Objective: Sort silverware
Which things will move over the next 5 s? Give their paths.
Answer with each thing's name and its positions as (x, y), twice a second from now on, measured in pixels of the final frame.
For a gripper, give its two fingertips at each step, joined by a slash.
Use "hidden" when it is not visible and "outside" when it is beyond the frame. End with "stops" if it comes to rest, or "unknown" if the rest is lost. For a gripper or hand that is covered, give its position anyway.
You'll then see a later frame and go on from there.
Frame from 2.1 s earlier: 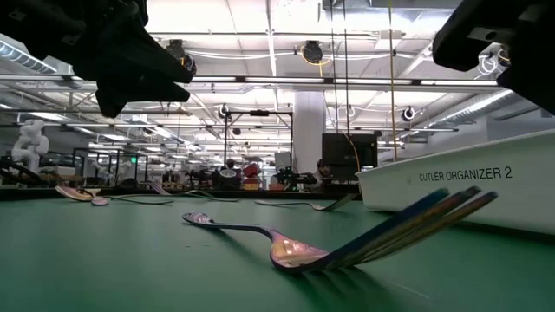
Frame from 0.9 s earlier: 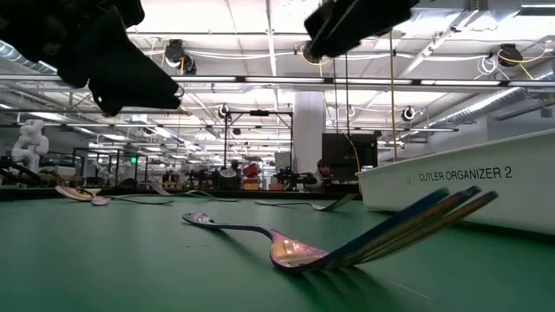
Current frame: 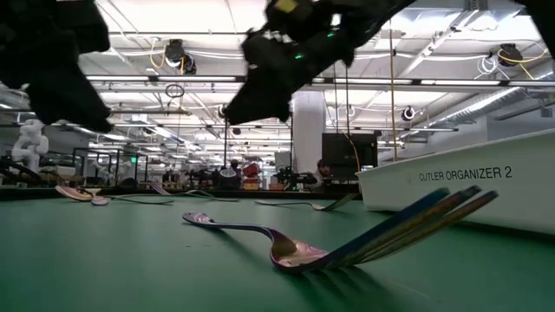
iridescent spoon: (109, 197) (109, 197) (109, 197) (108, 197) (106, 196) (127, 193) (152, 182) (163, 184) (202, 172) (255, 140) (302, 68)
iridescent fork: (96, 197) (96, 197) (96, 197) (96, 197) (94, 197) (112, 196) (117, 193) (104, 197) stops
robot's left gripper: (109, 130)/(106, 117) (85, 140)/(81, 129) (88, 138)/(84, 127) (88, 138)/(84, 127) (88, 138)/(84, 127) (88, 137)/(84, 126) (89, 136)/(84, 124) (89, 136)/(85, 124) (91, 132)/(87, 120) (109, 98)/(104, 86) (102, 81)/(95, 66)
robot's right gripper: (224, 116)/(228, 122) (140, 156)/(149, 160) (121, 195)/(132, 197) (122, 206)/(133, 206) (131, 216)/(132, 215) (154, 204)/(154, 204) (174, 182)/(174, 182) (195, 163)/(195, 163) (217, 166)/(217, 166) (265, 131)/(265, 131) (312, 56)/(312, 56)

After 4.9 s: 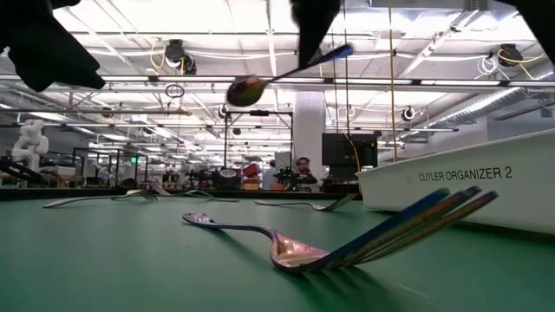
iridescent spoon: (285, 75) (369, 36) (463, 75) (518, 106) hidden hidden hidden hidden hidden hidden hidden
robot's left gripper: (103, 84)/(96, 69) (112, 53)/(105, 36) (142, 19)/(137, 5) (161, 34)/(161, 25) (171, 32)/(172, 25) (176, 37)/(178, 30) (177, 35)/(178, 27) (177, 35)/(178, 27) (177, 34)/(178, 25) (154, 38)/(148, 18) (113, 33)/(98, 1)
robot's right gripper: (301, 70)/(301, 70) (398, 21)/(398, 21) (530, 44)/(530, 44) outside outside outside outside outside outside outside outside

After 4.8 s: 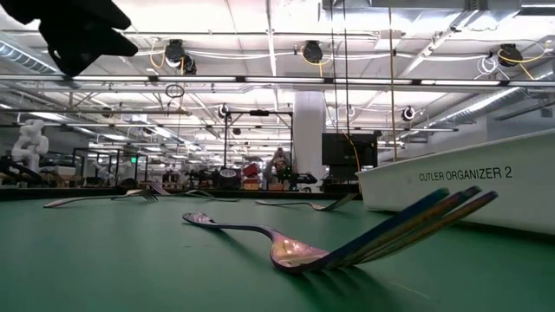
iridescent fork: hidden hidden hidden hidden hidden hidden hidden hidden (4, 172) (8, 75) (22, 6)
robot's left gripper: (134, 50)/(126, 26) (37, 29)/outside outside outside outside outside outside outside outside outside outside
robot's right gripper: outside (190, 37)/(188, 58) (238, 24)/(229, 46) outside outside outside/(239, 0) outside/(241, 4) outside/(241, 3) outside/(242, 4) outside/(240, 3) outside

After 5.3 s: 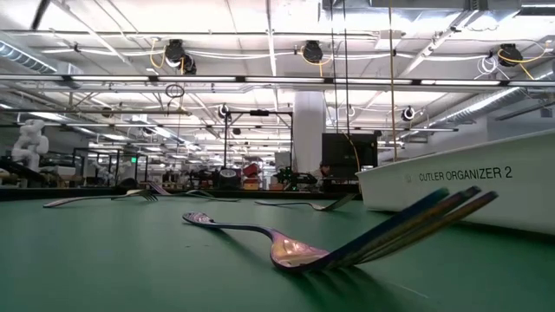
iridescent fork: (43, 9) hidden hidden hidden (337, 38) (414, 43) (491, 35) hidden hidden hidden hidden
robot's left gripper: outside outside outside outside outside (126, 57)/(129, 51) (139, 53)/(141, 51) (140, 53)/(141, 51) (150, 39)/(149, 34) (149, 42)/(144, 35) (149, 42)/(144, 35)
robot's right gripper: outside outside outside outside outside (396, 61)/(396, 62) (500, 64)/(500, 64) outside outside outside outside

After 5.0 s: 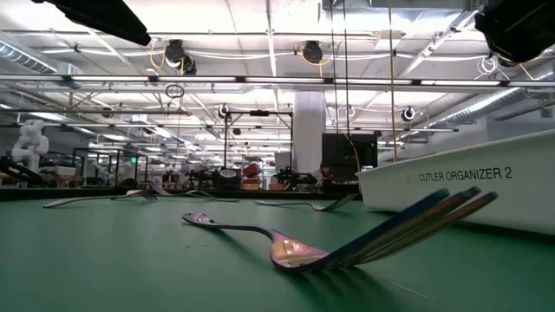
iridescent fork: (336, 239) (336, 239) (336, 239) (336, 239) (336, 239) (336, 239) (336, 239) (336, 239) (336, 241) (332, 249) (308, 219)
robot's left gripper: (149, 42)/(144, 35) (149, 42)/(144, 35) (149, 42)/(144, 35) (148, 46)/(141, 40) (117, 39)/(112, 32) (87, 49)/(74, 39) (84, 58)/(71, 48) (80, 64)/(65, 54) stops
robot's right gripper: outside outside outside/(503, 23) outside outside (236, 10)/(251, 37) (173, 107)/(203, 121) (186, 159)/(224, 163) (207, 207)/(250, 203) (231, 274)/(274, 259) (232, 239)/(236, 238)

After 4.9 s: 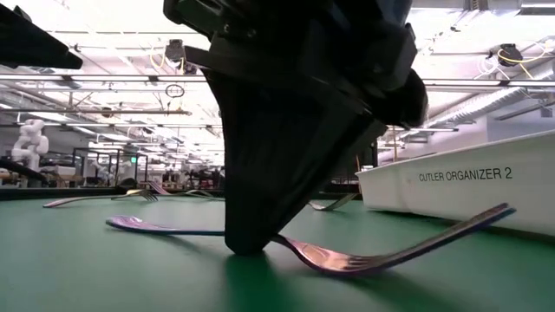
iridescent fork: (312, 244) (290, 120) (313, 38) hidden hidden hidden (545, 42) (525, 98) (510, 141) (511, 160) hidden
robot's left gripper: (80, 64)/(64, 53) (80, 64)/(64, 53) (80, 64)/(64, 53) (80, 64)/(64, 53) (79, 65)/(63, 55) (79, 62)/(63, 48) (111, 53)/(108, 36) (126, 70)/(128, 52) (127, 69)/(128, 51) (129, 70)/(130, 54) (128, 72)/(128, 56)
robot's right gripper: (243, 253)/(245, 252) (225, 130)/(225, 130) (329, 34)/(329, 34) outside outside outside outside outside (540, 175)/(540, 175) outside outside/(553, 186)

